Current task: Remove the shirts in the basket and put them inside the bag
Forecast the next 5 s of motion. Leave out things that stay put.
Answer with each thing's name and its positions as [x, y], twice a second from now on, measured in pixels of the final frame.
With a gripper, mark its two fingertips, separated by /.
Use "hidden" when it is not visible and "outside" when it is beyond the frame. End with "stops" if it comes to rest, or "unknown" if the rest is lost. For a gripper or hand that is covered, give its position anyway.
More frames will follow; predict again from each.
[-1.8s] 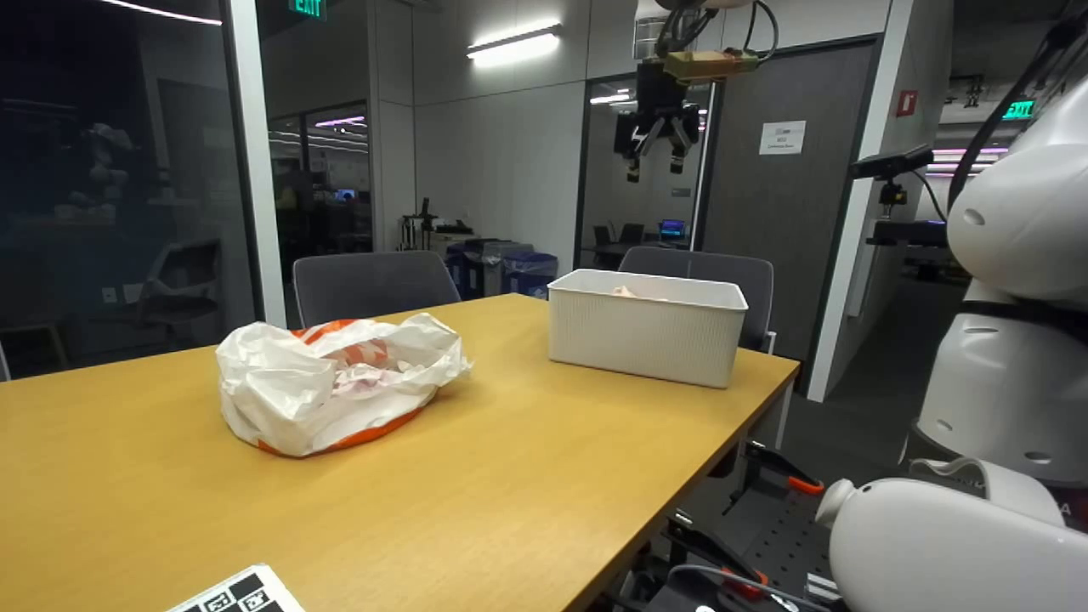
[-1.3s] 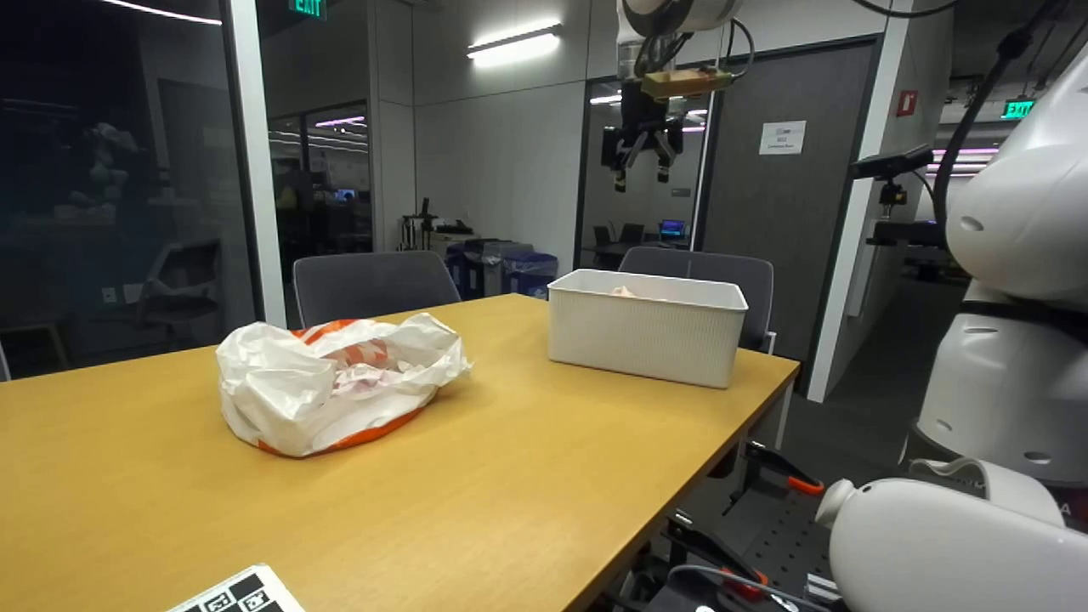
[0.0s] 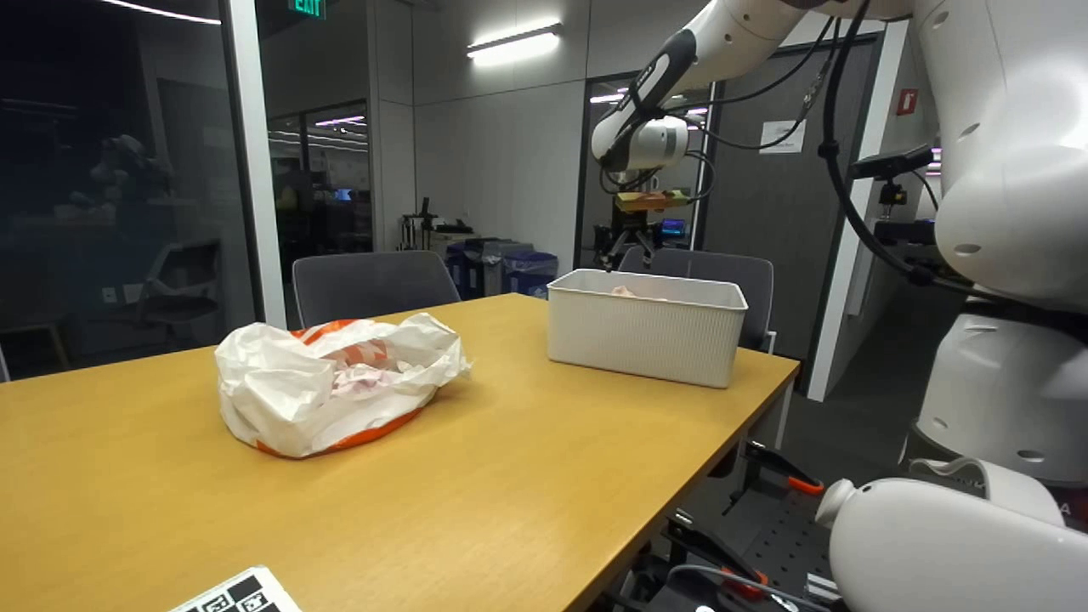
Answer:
peach shirt with orange print: [636, 323] [636, 323] [636, 323] [636, 323] [637, 320] [640, 304] [632, 272] [622, 239] [611, 228] [605, 258] [612, 247]
light grey cloth: hidden hidden hidden hidden hidden [618, 310] [607, 289] [588, 262] [575, 255] [569, 283] [575, 282]
gripper: [646, 268]/[611, 272] [645, 272]/[611, 276] [645, 297]/[611, 301] [641, 312]/[618, 315] [641, 304]/[638, 304] [638, 270]/[634, 271] [627, 223]/[624, 223] [618, 173]/[615, 173] [607, 156]/[603, 156] [597, 209]/[593, 209] [625, 217]/[622, 217]

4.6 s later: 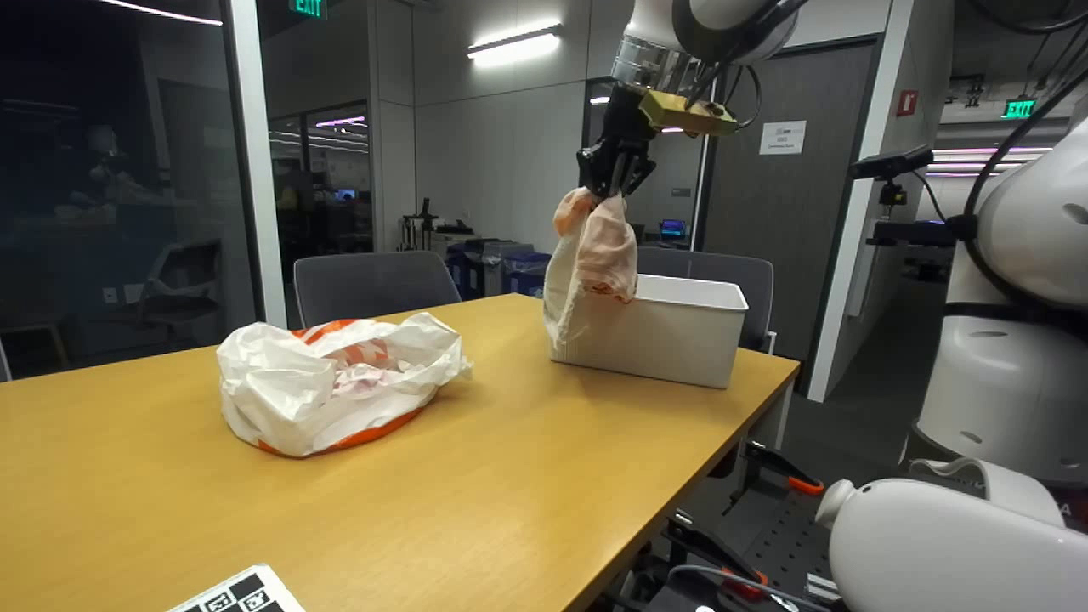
peach shirt with orange print: [604, 264] [615, 243] [626, 223] [635, 209] [628, 277] [620, 339] [620, 372] [620, 382] stops
light grey cloth: [568, 289] [577, 280] [586, 272] [594, 268] [583, 338] [580, 384] [580, 408] stops
gripper: [600, 218]/[596, 218] [626, 204]/[622, 204] [631, 117]/[626, 117] [644, 71]/[639, 71] [619, 173]/[616, 173] [607, 277]/[604, 278] [604, 341]/[602, 342] [607, 365]/[598, 368] [611, 362]/[589, 365] [605, 348]/[570, 343] [607, 392]/[577, 393]

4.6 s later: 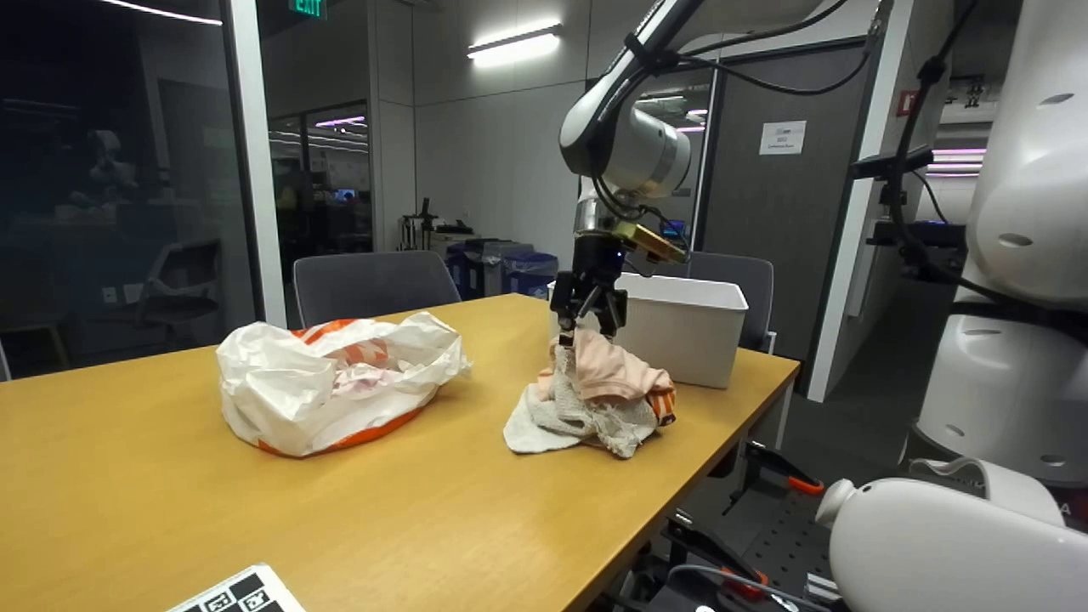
peach shirt with orange print: [614, 381] [616, 387] [618, 392] [619, 396] [589, 363] [559, 330] [538, 303] [522, 279] [519, 285] [491, 254] [429, 217]
light grey cloth: [576, 411] [576, 414] [576, 416] [574, 417] [546, 397] [518, 377] [500, 356] [487, 334] [489, 347] [461, 320] [394, 294]
gripper: [604, 352]/[569, 347] [609, 405]/[578, 406] [601, 421]/[577, 422] [593, 416]/[584, 416] [582, 391]/[579, 391] [543, 346]/[541, 346] [499, 310]/[497, 312] [491, 279]/[489, 281] [490, 294]/[488, 296] [467, 272]/[465, 274] [402, 217]/[400, 219]

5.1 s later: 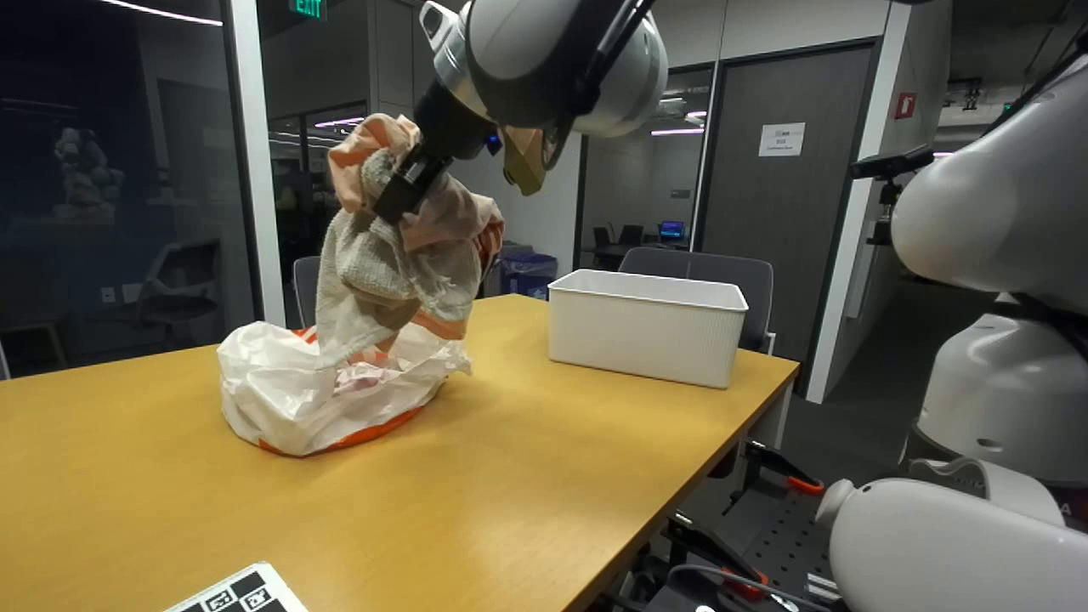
peach shirt with orange print: [420, 212] [396, 227] [386, 264] [378, 301] [382, 324] [388, 346] stops
light grey cloth: [384, 291] [370, 292] [369, 320] [369, 348] [375, 368] [381, 383] stops
gripper: [393, 214]/[391, 216] [367, 223]/[366, 225] [357, 272]/[356, 274] [356, 310]/[355, 312] [364, 340]/[363, 342] [368, 367]/[367, 368] [376, 370]/[368, 378] [387, 353]/[366, 367] [384, 323]/[360, 336] [409, 295]/[381, 307] [456, 277]/[422, 292]

